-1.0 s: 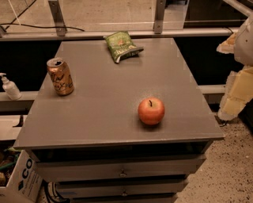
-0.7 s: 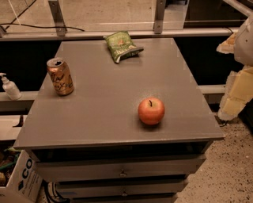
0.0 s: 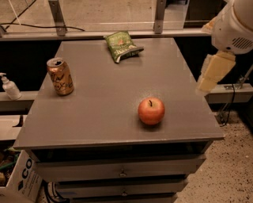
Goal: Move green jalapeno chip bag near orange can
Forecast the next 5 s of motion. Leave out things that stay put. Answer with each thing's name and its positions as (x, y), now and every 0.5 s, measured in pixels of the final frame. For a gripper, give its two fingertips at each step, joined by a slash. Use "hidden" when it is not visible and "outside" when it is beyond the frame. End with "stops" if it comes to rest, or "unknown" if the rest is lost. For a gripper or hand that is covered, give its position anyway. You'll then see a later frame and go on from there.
robot gripper: (203, 29)/(201, 93) (181, 29)/(175, 82) (171, 32)/(161, 79) (165, 36)/(154, 80) (158, 38)/(145, 77) (150, 36)/(134, 70) (143, 36)/(124, 65) (139, 36)/(120, 63) (136, 36)/(118, 61) (134, 37)/(118, 57) (128, 41)/(119, 51)

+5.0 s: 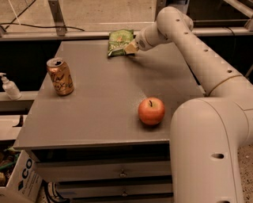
green jalapeno chip bag: (121, 43) (120, 45) (114, 51) (105, 58) (96, 65) (90, 75) (85, 84) (82, 85) (79, 87) (80, 87) (82, 85)
orange soda can: (60, 77) (60, 77) (60, 77) (60, 77) (60, 77) (59, 77) (57, 77) (55, 77) (53, 77) stops
robot gripper: (128, 41)/(119, 51) (120, 45)/(116, 49) (111, 50)/(109, 53) (103, 56)/(101, 59) (94, 63)/(92, 65) (87, 73)/(86, 76) (81, 83)/(80, 86) (78, 85)/(77, 88) (75, 87)/(75, 90) (79, 84)/(80, 93) (89, 76)/(93, 102)

